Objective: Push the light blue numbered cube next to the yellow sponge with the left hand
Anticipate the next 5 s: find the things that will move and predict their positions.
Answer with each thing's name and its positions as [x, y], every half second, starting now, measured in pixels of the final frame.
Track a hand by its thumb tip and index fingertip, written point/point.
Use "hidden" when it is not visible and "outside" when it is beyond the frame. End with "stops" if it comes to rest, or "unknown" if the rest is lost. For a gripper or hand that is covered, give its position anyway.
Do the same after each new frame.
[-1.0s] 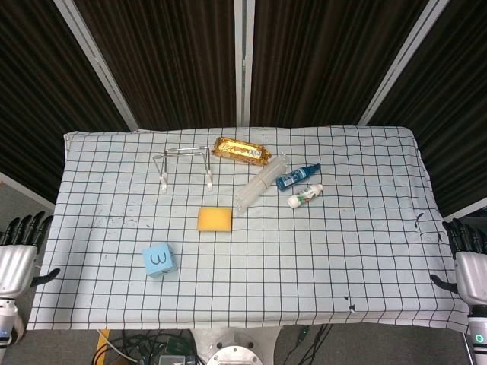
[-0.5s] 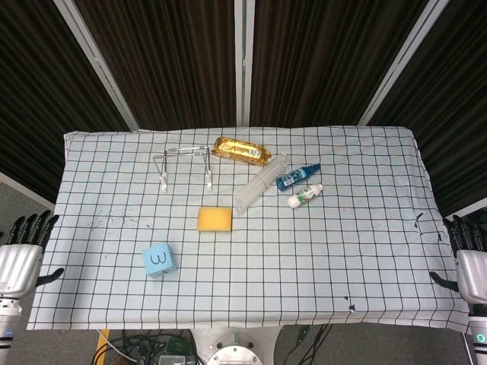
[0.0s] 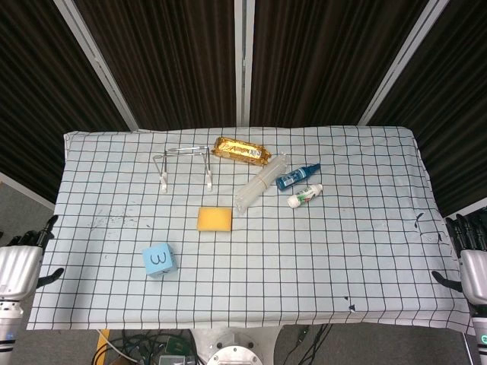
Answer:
light blue numbered cube: [160, 260] [160, 260] [160, 260] [160, 259] [155, 255] [152, 249] [150, 244] [153, 240] [155, 235] [157, 234] [162, 235]
left robot hand: [63, 269]/[57, 216] [88, 274]/[95, 246] [124, 295]/[136, 277] [140, 299]/[155, 280] [134, 290]/[148, 268] [124, 275]/[137, 254] [118, 259]/[132, 241] [126, 245]/[139, 229] [135, 236]/[148, 221] [142, 233]/[155, 217] [156, 230]/[170, 217]

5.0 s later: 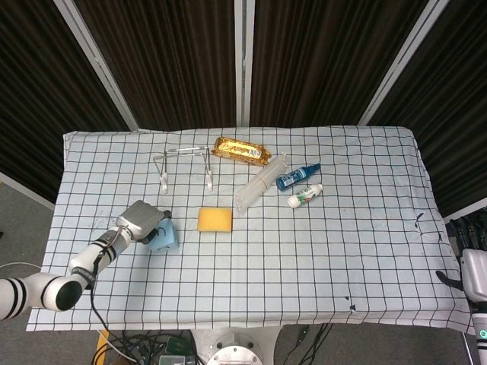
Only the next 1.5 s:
left robot hand: [156, 230]/[170, 217] [154, 233]/[168, 219] [148, 230]/[162, 212] [118, 213]/[127, 181]

